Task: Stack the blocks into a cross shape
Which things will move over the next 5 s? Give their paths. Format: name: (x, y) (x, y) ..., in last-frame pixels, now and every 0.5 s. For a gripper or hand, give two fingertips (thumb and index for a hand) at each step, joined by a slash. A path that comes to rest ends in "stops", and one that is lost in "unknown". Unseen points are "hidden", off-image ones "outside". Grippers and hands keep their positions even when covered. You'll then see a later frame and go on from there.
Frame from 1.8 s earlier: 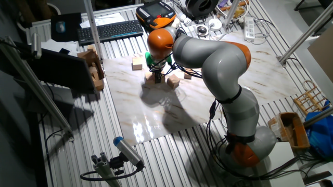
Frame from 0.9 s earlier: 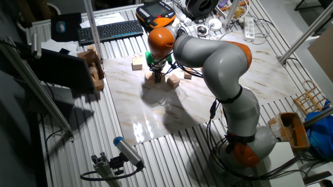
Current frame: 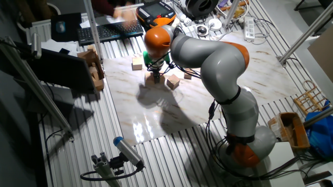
wooden cube: (149, 77) (149, 77) (149, 77) (149, 77) (149, 77) (149, 77) (149, 77) (134, 76) (125, 74) stops
wooden cube: (137, 63) (137, 63) (137, 63) (137, 63) (137, 63) hidden hidden (137, 63) (137, 63) (135, 72) (134, 74)
human hand: (132, 21)/(127, 28) (141, 68)/(137, 73) (143, 70)/(140, 75) (145, 72)/(143, 77) (146, 74)/(145, 79) (148, 75)/(146, 81) (149, 75)/(146, 81) (134, 74)/(130, 81) (136, 65)/(133, 71) (136, 70)/(132, 78) (133, 69)/(129, 78)

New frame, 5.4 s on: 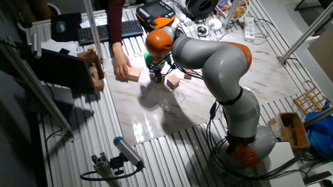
wooden cube: (124, 73) (124, 73) (124, 73) (131, 74) (135, 74) stops
wooden cube: (134, 74) (134, 74) (134, 74) (140, 75) (145, 76) stops
wooden cube: (160, 77) (160, 77) (160, 77) (160, 77) (160, 77) (160, 77) (160, 77) (160, 77) (160, 77) (161, 75) (162, 69)
human hand: (131, 66)/(127, 77) (131, 66)/(128, 77) (132, 66)/(129, 77) (138, 66)/(134, 78) (144, 65)/(137, 76) outside (165, 71)/(157, 75) (165, 71)/(157, 75) (166, 71)/(157, 76) (164, 71)/(155, 76) (151, 69)/(144, 77)

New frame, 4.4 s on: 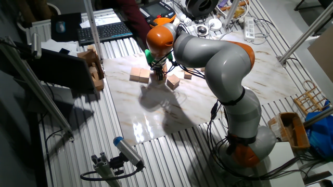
wooden cube: (161, 76) (162, 71) (163, 65) (163, 61) stops
human hand: (166, 71)/(157, 75) (154, 69)/(147, 77) (142, 68)/(136, 78) (139, 69)/(136, 78) (145, 69)/(144, 76) (147, 66)/(145, 73) (146, 67)/(144, 73) (138, 74)/(131, 80) (138, 70)/(132, 78) (140, 69)/(136, 76) (145, 71)/(138, 78)

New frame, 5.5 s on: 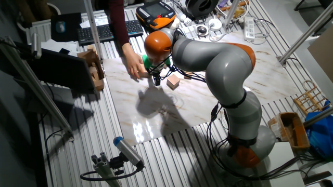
wooden cube: (139, 70) (139, 70) (141, 73) (144, 76) (144, 76) stops
wooden cube: (148, 71) (148, 71) (150, 73) (153, 75) (153, 76) stops
human hand: (145, 72)/(139, 78) (139, 68)/(130, 75) (143, 66)/(135, 73) (144, 73)/(138, 77) (144, 73)/(138, 78) (145, 73)/(139, 78) (145, 73)/(140, 78) (145, 73)/(140, 78) (145, 70)/(140, 75) (142, 54)/(136, 57) outside

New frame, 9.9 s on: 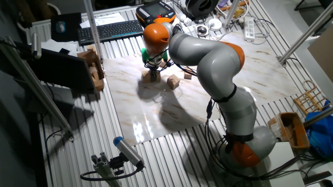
wooden cube: (146, 77) (146, 77) (146, 77) (146, 77) (148, 76) (150, 72) (154, 71) (159, 71) (162, 71) (165, 72) (167, 73)
wooden cube: (156, 77) (156, 77) (156, 77) (156, 76) (157, 74) (159, 70) (163, 68) (169, 68) (172, 69) (174, 70) (176, 71)
gripper: (151, 71)/(153, 80) (151, 72)/(152, 80) (151, 73)/(152, 80) (151, 72)/(152, 79) (152, 71)/(153, 78) (154, 67)/(157, 74) (158, 64)/(161, 71) (162, 65)/(166, 72) (167, 66)/(170, 73) (170, 67)/(173, 75) (171, 68)/(174, 75)

